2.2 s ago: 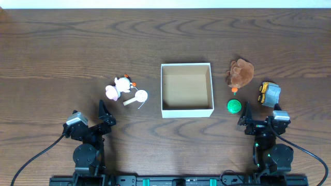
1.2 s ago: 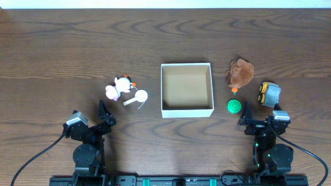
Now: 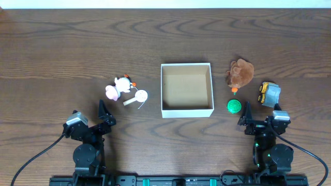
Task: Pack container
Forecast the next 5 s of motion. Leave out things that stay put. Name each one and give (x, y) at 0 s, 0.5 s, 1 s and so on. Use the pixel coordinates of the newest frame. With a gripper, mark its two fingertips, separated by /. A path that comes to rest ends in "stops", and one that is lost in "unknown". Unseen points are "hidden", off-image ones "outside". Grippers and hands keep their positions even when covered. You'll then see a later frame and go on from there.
brown plush animal: (241, 74) (241, 74) (241, 74) (241, 74) (241, 74) (241, 74) (241, 74) (241, 74) (241, 74) (239, 74) (235, 70)
robot's right gripper: (249, 102)/(276, 105) (249, 102)/(276, 105) (249, 102)/(276, 105) (249, 102)/(276, 105) (249, 102)/(276, 105) (253, 101)/(282, 105) (264, 73)/(295, 78) (253, 56)/(281, 58) (245, 57)/(270, 62) (228, 67)/(248, 70) (239, 73)/(239, 73)

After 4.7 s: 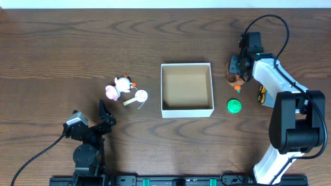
brown plush animal: (237, 74) (233, 67) (203, 64) (196, 75) (189, 86) (185, 88) (183, 84) (181, 79) (180, 78) (179, 79) (179, 81)
robot's right gripper: (238, 68)/(240, 69) (232, 58)/(233, 58) (198, 58)/(199, 58) (184, 82)/(184, 81) (179, 90)/(179, 89) (178, 88)/(179, 87) (177, 80)/(177, 79) (174, 79)/(174, 78) (172, 82)/(174, 71) (171, 84)/(174, 70) (171, 83)/(175, 65)

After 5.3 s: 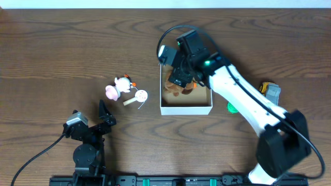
yellow and grey toy truck: (269, 95) (269, 95) (269, 95) (270, 95) (270, 94) (261, 82) (222, 69) (182, 85) (180, 95) (179, 98) (179, 101)
robot's right gripper: (173, 76)/(184, 53) (245, 65)/(274, 62) (272, 83)/(297, 92) (263, 91)/(285, 98) (268, 93)/(279, 96) (259, 81)/(270, 83) (216, 63)/(227, 57) (183, 85)/(188, 74) (181, 96)/(184, 85) (179, 99)/(182, 88) (180, 102)/(182, 91)

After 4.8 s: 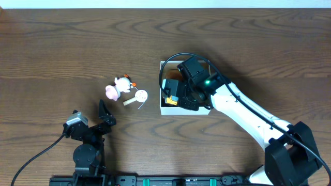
robot's right gripper: (181, 103)/(183, 92) (180, 103)/(182, 91) (177, 102)/(181, 88) (211, 68)/(227, 60) (252, 72)/(271, 74) (238, 92)/(258, 97) (231, 102)/(249, 106) (230, 100)/(248, 103) (228, 100)/(246, 102) (228, 101)/(241, 102) (230, 102)/(242, 103)

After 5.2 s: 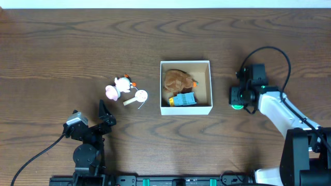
green round toy: (237, 103) (236, 99) (236, 99) hidden hidden (238, 100) (239, 100) (239, 101) hidden (202, 83) hidden
robot's right gripper: (232, 97)/(244, 97) (232, 76)/(247, 76) (228, 88)/(249, 88) (230, 93)/(250, 94) (230, 95)/(249, 96) (231, 93)/(248, 93) (232, 94)/(247, 95) (236, 92)/(248, 93) (228, 82)/(240, 81) (198, 79)/(209, 74) (174, 91)/(185, 83)

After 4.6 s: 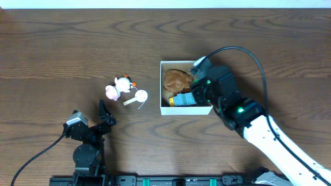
green round toy: (198, 84) hidden (168, 96) stops
robot's left gripper: (76, 110)/(101, 101) (76, 110)/(101, 101) (76, 110)/(101, 101) (76, 110)/(101, 101) (76, 110)/(101, 101) (76, 110)/(101, 101) (76, 110)/(101, 101) (77, 108)/(101, 99) (81, 92)/(112, 92) (94, 70)/(121, 72) (105, 82)/(128, 84)
robot's right gripper: (192, 82)/(203, 76) (172, 93)/(183, 85) (166, 98)/(182, 84) (187, 80)/(210, 69) (255, 58)/(284, 63) (256, 59)/(284, 64) stops

